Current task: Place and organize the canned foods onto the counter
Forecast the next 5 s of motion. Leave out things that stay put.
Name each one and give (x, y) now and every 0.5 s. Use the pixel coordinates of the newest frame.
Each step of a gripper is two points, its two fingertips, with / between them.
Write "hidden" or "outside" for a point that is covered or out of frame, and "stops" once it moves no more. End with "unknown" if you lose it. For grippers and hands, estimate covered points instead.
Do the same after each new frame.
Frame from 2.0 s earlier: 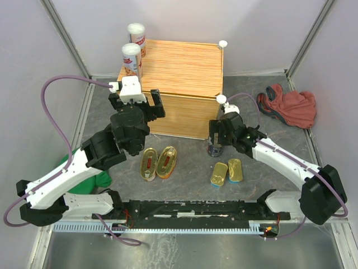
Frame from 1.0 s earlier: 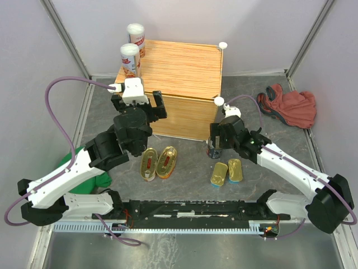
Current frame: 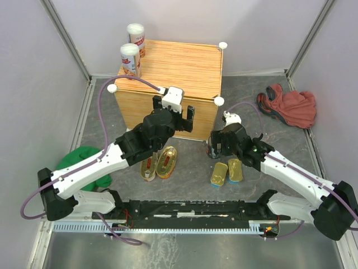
dark cylindrical can: (214, 147) (214, 147) (214, 147) (214, 147) (214, 147) (214, 147) (215, 148) (216, 148) (214, 143) (208, 129) (197, 113)
robot's left gripper: (172, 106)/(193, 112) (179, 105)/(199, 112) (186, 101)/(206, 108) (190, 98)/(209, 105) (190, 98)/(210, 105) (186, 102)/(206, 109) (179, 108)/(199, 116) (167, 108)/(187, 114) (158, 109)/(179, 113) (152, 109)/(173, 111) (143, 106)/(165, 107)
robot's right gripper: (212, 148)/(230, 145) (211, 147)/(229, 145) (212, 148)/(229, 146) (210, 148)/(228, 146) (209, 148)/(226, 146) (208, 145)/(224, 143) (209, 145)/(224, 142) (211, 149)/(226, 145) (208, 142)/(224, 137) (203, 129)/(220, 122) (193, 110)/(211, 102)

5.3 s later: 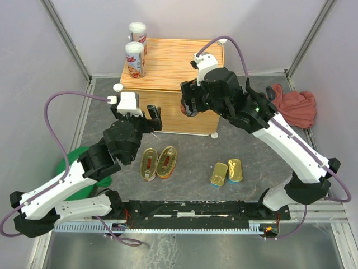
dark cylindrical can: (190, 101) (176, 89) (171, 84) (166, 81) (162, 77) (158, 74) (161, 70) (162, 66) (160, 63) stops
robot's left gripper: (137, 107)/(159, 108) (133, 105)/(155, 106) (133, 106)/(155, 106) (129, 104)/(151, 104) stops
robot's right gripper: (183, 100)/(202, 92) (168, 84)/(187, 76) (164, 83)/(182, 75) (160, 78)/(178, 69) (155, 78)/(174, 69) (149, 72)/(167, 63) (151, 64)/(169, 57) (151, 60)/(169, 54) (151, 56)/(168, 51) (150, 55)/(167, 51) (148, 55)/(167, 50)

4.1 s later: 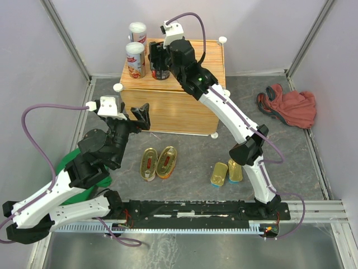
dark cylindrical can: (160, 63) (160, 63) (160, 63) (160, 63) (160, 63) (160, 62) (160, 61) (160, 59) (160, 59) (159, 58) (156, 55)
robot's right gripper: (150, 55)/(167, 51) (149, 56)/(167, 51) (148, 53)/(167, 49) (151, 50)/(171, 45) (165, 56)/(174, 53) (162, 67)/(164, 66) (158, 71)/(160, 70) (159, 74)/(163, 73) (163, 75)/(171, 72) (167, 62)/(177, 60) (160, 60)/(170, 57)

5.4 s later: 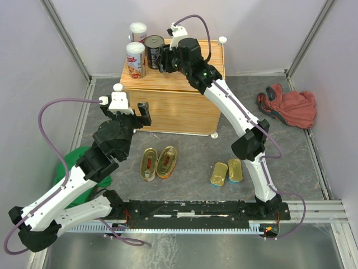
robot's left gripper: (125, 102)/(147, 102) (126, 101)/(148, 101) (125, 100)/(147, 100) (127, 104)/(149, 104) (133, 124)/(153, 121) (138, 147)/(156, 143) (137, 161)/(155, 156) (139, 164)/(156, 159) (138, 164)/(155, 159) (139, 161)/(156, 156) (139, 160)/(156, 156)
robot's right gripper: (156, 62)/(165, 59) (154, 61)/(163, 58) (151, 60)/(160, 57) (156, 67)/(166, 64) (174, 60)/(189, 57) (196, 77)/(213, 74) (206, 103)/(222, 99) (198, 133)/(213, 129) (188, 152)/(203, 146) (187, 154)/(202, 149) (186, 153)/(201, 149)

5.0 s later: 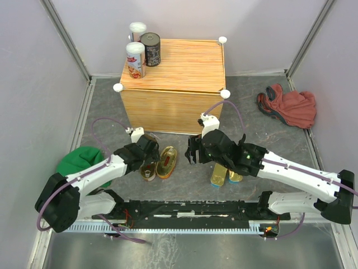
oval gold tin: (149, 164) (149, 164) (152, 163) (161, 161) (163, 161) (166, 161) (167, 161) (167, 161) (165, 159) (163, 156) (168, 142)
oval gold tin: (167, 162) (167, 162) (170, 163) (178, 167) (181, 169) (183, 170) stops
robot's left gripper: (139, 160)/(156, 156) (142, 160)/(157, 157) (147, 158)/(161, 157) (157, 156)/(171, 158) (163, 154)/(177, 156) (161, 155)/(179, 158) (157, 161)/(175, 164) (156, 166)/(173, 168) (153, 167)/(168, 168) (152, 164)/(167, 165) (156, 154)/(172, 156)
robot's right gripper: (186, 153)/(201, 149) (186, 154)/(201, 150) (188, 156)/(202, 152) (191, 158)/(206, 153) (195, 158)/(210, 154) (197, 159)/(212, 155) (197, 160)/(213, 155) (197, 160)/(212, 156) (203, 162)/(218, 157) (211, 161)/(226, 157) (216, 161)/(232, 157)

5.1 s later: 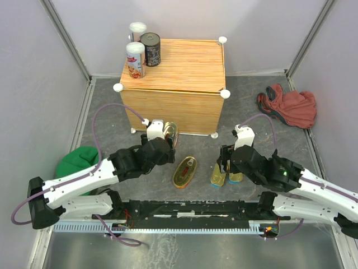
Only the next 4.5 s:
oval gold tin: (169, 138) (180, 116) (191, 98) (190, 95) (176, 77) (171, 72) (170, 75) (170, 75) (171, 73) (175, 68)
robot's left gripper: (158, 149)/(174, 150) (167, 129)/(185, 131) (174, 111)/(193, 114) (172, 107)/(192, 111) (161, 92)/(180, 92) (158, 85)/(176, 85) (157, 84)/(175, 85) (157, 83)/(174, 83) (159, 81)/(176, 81) (164, 75)/(180, 73)
robot's right gripper: (218, 160)/(234, 157) (222, 153)/(238, 150) (218, 137)/(235, 132) (206, 97)/(224, 96) (211, 80)/(227, 83) (210, 80)/(225, 84) (207, 80)/(223, 83) (207, 78)/(222, 82) (209, 78)/(224, 82) (210, 84)/(225, 87)

